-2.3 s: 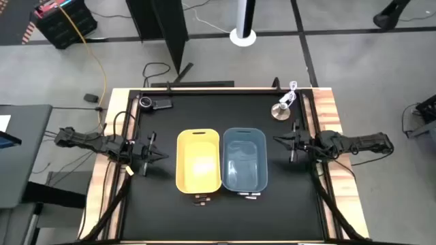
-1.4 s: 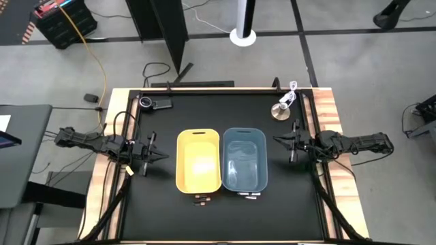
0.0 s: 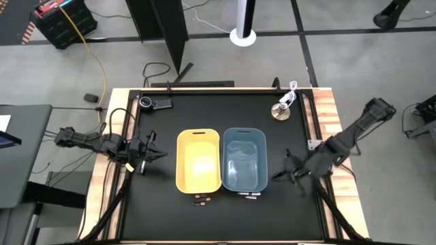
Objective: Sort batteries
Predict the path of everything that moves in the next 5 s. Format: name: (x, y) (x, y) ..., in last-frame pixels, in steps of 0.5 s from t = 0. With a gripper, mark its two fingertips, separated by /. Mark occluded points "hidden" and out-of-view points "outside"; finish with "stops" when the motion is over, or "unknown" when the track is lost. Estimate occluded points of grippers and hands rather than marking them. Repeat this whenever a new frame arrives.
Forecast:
silver battery: (251, 197) (251, 197) (251, 197) hidden hidden (251, 201) (251, 204) (251, 207) (251, 209) (251, 207) (251, 205)
right gripper: (271, 178)/(272, 180) (264, 190)/(265, 196) (257, 199)/(259, 208) (253, 196)/(255, 204) (249, 193)/(250, 201) (248, 192)/(249, 200) (249, 194)/(250, 199) (250, 194)/(251, 198) (250, 194)/(251, 197) (254, 196)/(254, 200) (255, 200)/(255, 203)

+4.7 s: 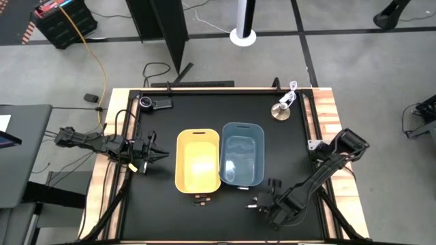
silver battery: (258, 199) (255, 203) (249, 165) (241, 160) (247, 163) (251, 162) (252, 160) (251, 159) (251, 159) (251, 159) hidden
silver battery: (251, 206) (251, 203) (251, 205) (251, 206) (251, 205) (250, 204) (250, 204) hidden hidden (247, 173) (246, 167)
left gripper: (169, 153)/(169, 155) (169, 154)/(169, 156) (169, 154)/(169, 156) (169, 148)/(168, 152) stops
right gripper: (255, 197)/(255, 201) (254, 201)/(254, 205) (247, 164)/(247, 167) (240, 157)/(240, 163) (247, 163)/(248, 175) (250, 193)/(251, 206) (247, 199)/(248, 210) (246, 201)/(247, 207) (245, 195)/(246, 199) (244, 178)/(244, 182) (245, 158)/(242, 166)

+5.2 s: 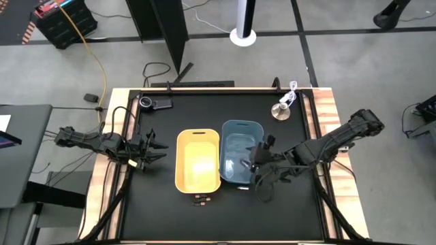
silver battery: (245, 163) (244, 157) (232, 152) (227, 150) (226, 149) (226, 149) (226, 148) (226, 146) (226, 143) stops
left gripper: (169, 147)/(167, 154) (169, 148)/(167, 155) (168, 146)/(166, 153) (169, 161)/(167, 170) (172, 184)/(168, 193) (175, 204)/(171, 212) (181, 210)/(178, 217) (185, 212)/(184, 219) (189, 209)/(188, 217) (193, 206)/(192, 214) (194, 206)/(193, 214)
right gripper: (246, 148)/(240, 161) (240, 194)/(242, 208) (237, 200)/(240, 214) (239, 197)/(242, 211) (241, 196)/(243, 209) (243, 194)/(243, 208) (243, 191)/(242, 205) (242, 189)/(241, 203) (240, 188)/(240, 201) (237, 186)/(236, 199) (236, 189)/(235, 199)

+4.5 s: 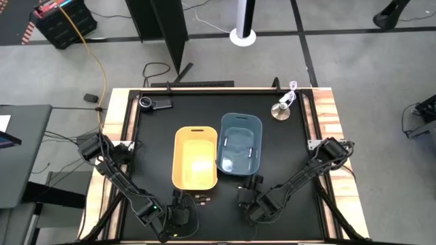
silver battery: (242, 188) (239, 192) (237, 195) (234, 197) (233, 200) (231, 198) (233, 177) (233, 157) (227, 157) stops
left gripper: (193, 206)/(192, 214) (194, 206)/(193, 214) (194, 206)/(193, 214) (194, 206)/(193, 214) (194, 206)/(193, 214) (194, 205)/(193, 213) (195, 204)/(194, 212) (197, 203)/(196, 212) (201, 203)/(200, 211) stops
right gripper: (237, 186)/(236, 199) (236, 189)/(235, 199) (234, 192)/(234, 199) (232, 195)/(232, 200) (232, 198)/(232, 201) (232, 196)/(232, 200) (234, 176)/(233, 179) (237, 153)/(234, 160) (240, 147)/(234, 161) stops

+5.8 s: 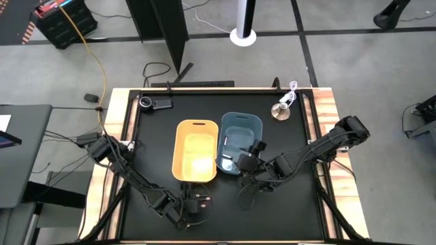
yellow plastic bin: (196, 151) (196, 151) (196, 151) (196, 151) (196, 151) (196, 150) (196, 146) (196, 144) (197, 143) stops
black and copper battery: (200, 206) (197, 191) (194, 176) (189, 164) (185, 164) (187, 163) (186, 159) (186, 158) (186, 157) (185, 157) hidden
black and copper battery: (201, 196) (201, 196) (201, 196) (201, 196) (201, 196) (201, 196) (201, 196) (201, 196) (201, 197) (201, 192) (195, 159)
black and copper battery: (204, 199) (204, 199) (204, 199) (204, 199) (204, 199) (204, 199) (204, 199) (204, 199) (204, 202) (202, 215) (197, 233)
left gripper: (202, 204)/(202, 208) (199, 189)/(200, 193) (195, 173)/(197, 179) (191, 161)/(194, 169) (188, 199)/(186, 207) (201, 197)/(200, 206) (205, 195)/(205, 203) (207, 194)/(207, 201) (208, 195)/(208, 201) (205, 191)/(205, 194) (198, 157)/(199, 161)

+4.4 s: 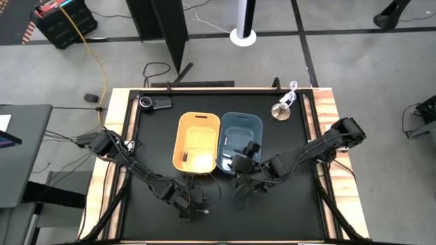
black and copper battery: (202, 199) (196, 166) (194, 138) (196, 129) (196, 131) (196, 129) stops
black and copper battery: (203, 211) (198, 230) (195, 241) hidden hidden hidden hidden hidden hidden hidden (200, 231)
left gripper: (206, 197)/(206, 200) (199, 164)/(200, 168) (185, 154)/(185, 161) (170, 192)/(168, 201) (173, 227)/(171, 236) (181, 233)/(179, 240) (188, 238)/(186, 244) (192, 237)/(191, 244) (195, 235)/(194, 241) (198, 232)/(197, 237) (200, 230)/(200, 234)
right gripper: (234, 150)/(228, 164) (233, 151)/(227, 165) (231, 152)/(226, 167) (230, 159)/(225, 174) (230, 169)/(227, 185) (230, 179)/(227, 194) (230, 188)/(228, 204) stops

